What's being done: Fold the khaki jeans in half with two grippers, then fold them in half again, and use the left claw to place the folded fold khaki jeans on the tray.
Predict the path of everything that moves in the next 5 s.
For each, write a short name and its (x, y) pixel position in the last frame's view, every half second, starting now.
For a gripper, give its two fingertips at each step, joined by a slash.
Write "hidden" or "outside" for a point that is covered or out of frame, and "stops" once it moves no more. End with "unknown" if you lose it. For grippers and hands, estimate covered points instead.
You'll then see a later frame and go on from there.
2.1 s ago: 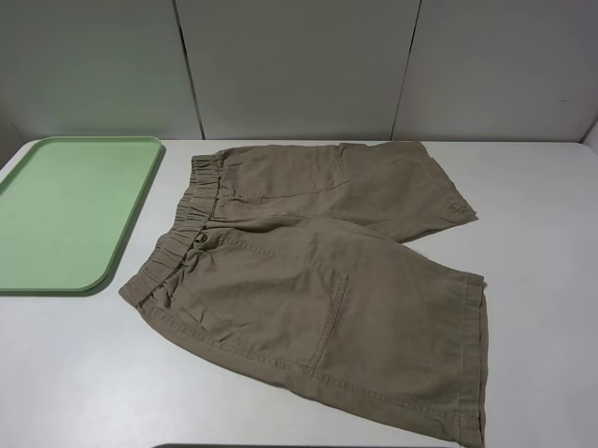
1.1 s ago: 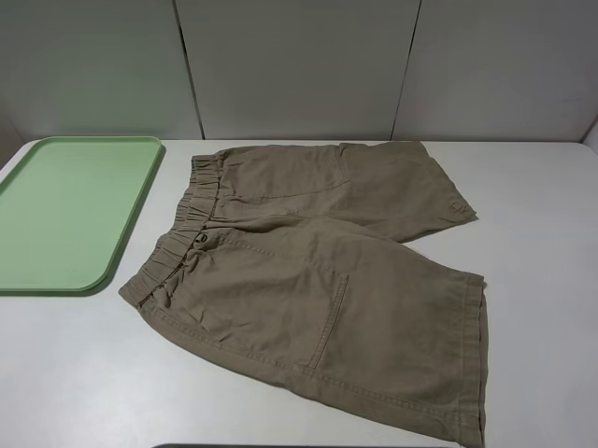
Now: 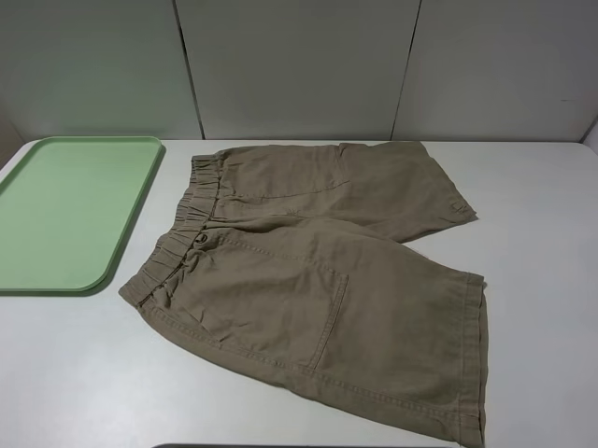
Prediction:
left gripper: outside outside outside outside outside outside outside (140, 281)/(122, 215) (158, 290)/(147, 229) (173, 294)/(168, 236) (177, 297)/(174, 242)
right gripper: outside outside outside outside outside outside outside (522, 345)/(540, 248) (487, 354)/(494, 269) (453, 366)/(447, 292) (451, 386)/(441, 314)

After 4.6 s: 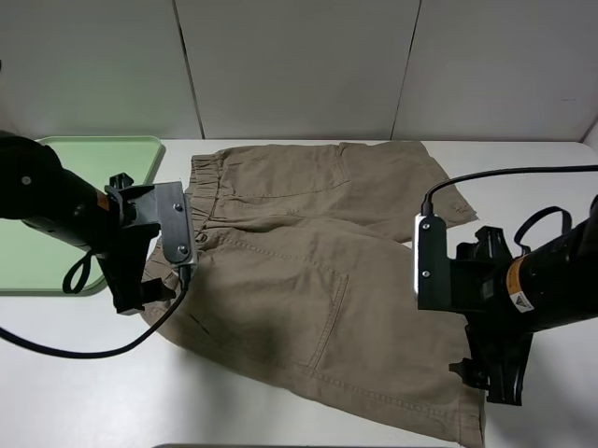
khaki shorts: (327, 275) (327, 275) (327, 275) (327, 275) (326, 273) (321, 276) (310, 281) (305, 283) stops
left gripper: (175, 294)/(171, 237) (178, 298)/(174, 243) (181, 302)/(178, 249) (184, 306)/(181, 255) (184, 306)/(181, 260) (164, 320)/(169, 278) (133, 343)/(150, 290) (108, 357)/(132, 295) (104, 354)/(129, 294) (116, 347)/(137, 295) (123, 341)/(137, 307)
right gripper: (449, 368)/(441, 295) (451, 388)/(441, 316) (452, 409)/(440, 338) (453, 429)/(440, 359) (436, 422)/(429, 355) (433, 421)/(427, 356) (428, 420)/(423, 354) (425, 420)/(421, 354) (423, 421)/(421, 356) (424, 417)/(422, 357) (426, 401)/(425, 364)

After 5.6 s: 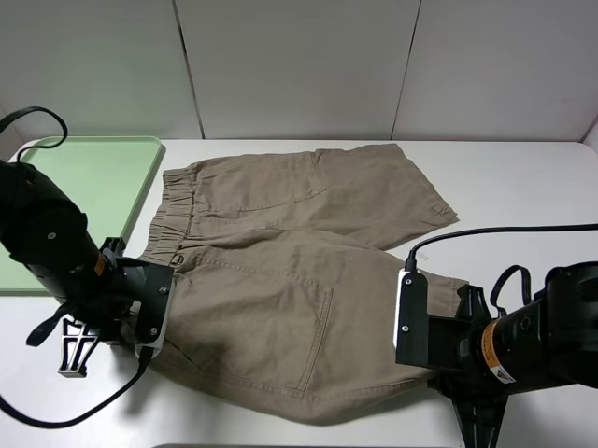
khaki shorts: (302, 279) (299, 272) (295, 265) (285, 242) (275, 214) (265, 200) (264, 204) (267, 211) stops
left gripper: (133, 334)/(137, 322) (135, 321)/(138, 313) (143, 303)/(144, 296) (120, 284)/(121, 277) (94, 202)/(95, 195) (81, 169)/(82, 162) (105, 173)/(107, 167) (118, 175)/(113, 159) (114, 175)/(103, 148) (106, 148)/(94, 121) (53, 70)/(47, 46)
right gripper: (429, 382)/(428, 372) (431, 361)/(430, 352) (422, 337)/(421, 329) (446, 250)/(446, 241) (436, 189)/(437, 181) (404, 149)/(405, 141) (390, 142)/(391, 134) (392, 158)/(393, 142) (396, 170)/(395, 147) (414, 149)/(413, 127) (471, 69)/(464, 51)

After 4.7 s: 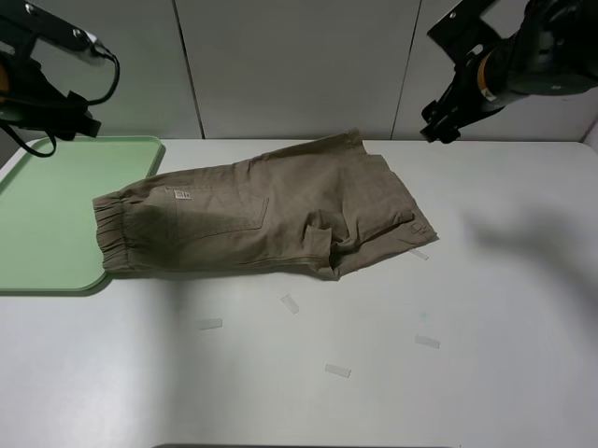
left gripper: (99, 129)/(86, 101) (21, 28)/(19, 7) outside outside outside outside outside outside outside outside outside
right gripper: (422, 134)/(423, 112) (506, 22)/(493, 7) outside outside outside outside outside outside outside outside outside

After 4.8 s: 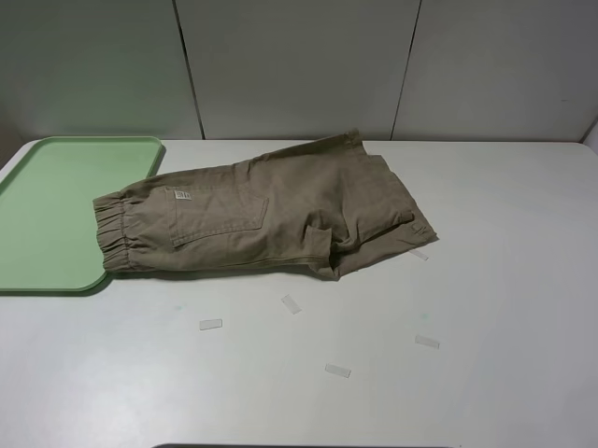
right gripper: outside outside outside (505, 17)/(542, 24) (467, 51)/(524, 54) (423, 94)/(492, 94) (418, 142)/(475, 139) (410, 175)/(459, 170) (398, 190)/(443, 184) (387, 198)/(430, 192) (378, 198)/(421, 191)

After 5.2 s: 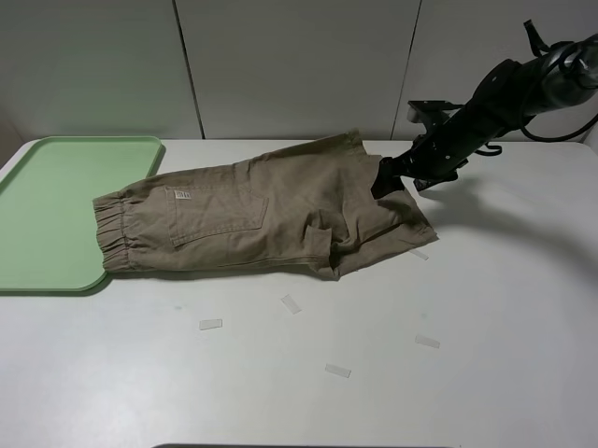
khaki shorts: (267, 212) (267, 212) (263, 214) (280, 216) (377, 211) (412, 207) (388, 211) (362, 218) (349, 217) (336, 215) (332, 215)
right gripper: (375, 198)/(418, 190) (363, 203)/(404, 194) (349, 209)/(376, 202) (375, 205)/(384, 213) (463, 187)/(475, 194) (490, 172)/(502, 178) (426, 162)/(438, 169) (354, 177)/(368, 181) (314, 186)/(338, 181) (273, 196)/(308, 180) (314, 168)/(341, 155)

